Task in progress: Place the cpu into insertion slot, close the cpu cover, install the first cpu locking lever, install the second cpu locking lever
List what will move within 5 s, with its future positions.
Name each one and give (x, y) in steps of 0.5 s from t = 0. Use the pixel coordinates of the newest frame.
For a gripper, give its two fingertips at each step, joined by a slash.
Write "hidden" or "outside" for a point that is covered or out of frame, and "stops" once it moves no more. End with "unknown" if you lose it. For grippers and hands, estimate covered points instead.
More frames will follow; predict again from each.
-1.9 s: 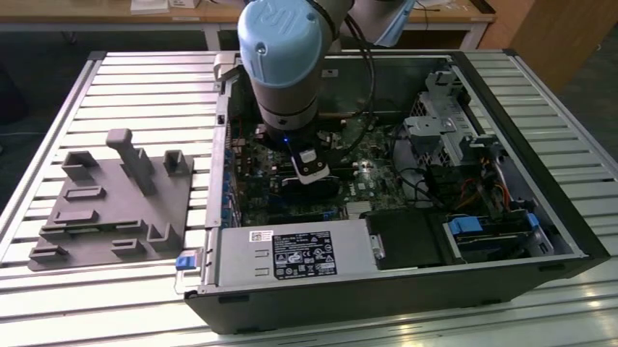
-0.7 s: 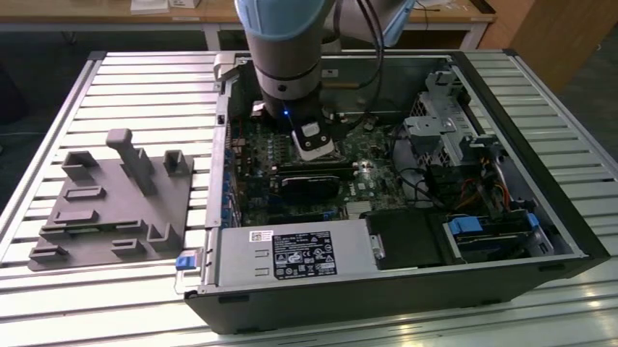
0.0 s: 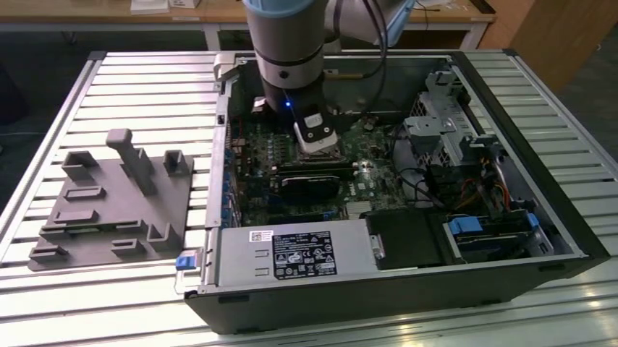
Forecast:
gripper: (301, 146)/(300, 146) (304, 149)/(304, 149) (308, 149)/(308, 149) (311, 149)/(311, 149) (313, 151)/(313, 151) (313, 154)/(313, 154) (313, 157)/(312, 157) (311, 159)/(311, 159) (308, 160)/(308, 160) stops

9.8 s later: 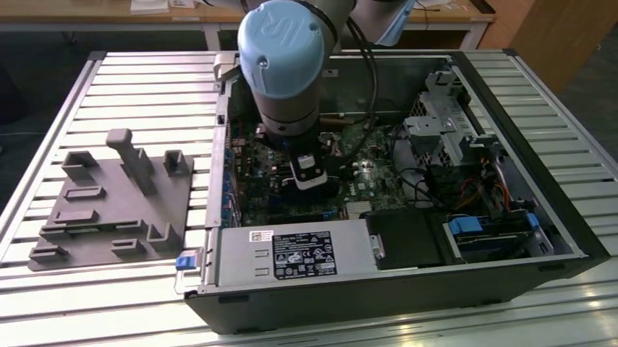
gripper: (298, 161)/(298, 161) (299, 162)/(299, 162) (301, 166)/(300, 166) (305, 166)/(305, 166) (313, 164)/(312, 164) (314, 160)/(314, 160) (315, 159)/(315, 158) (316, 158)/(316, 158) (315, 153)/(315, 153) stops

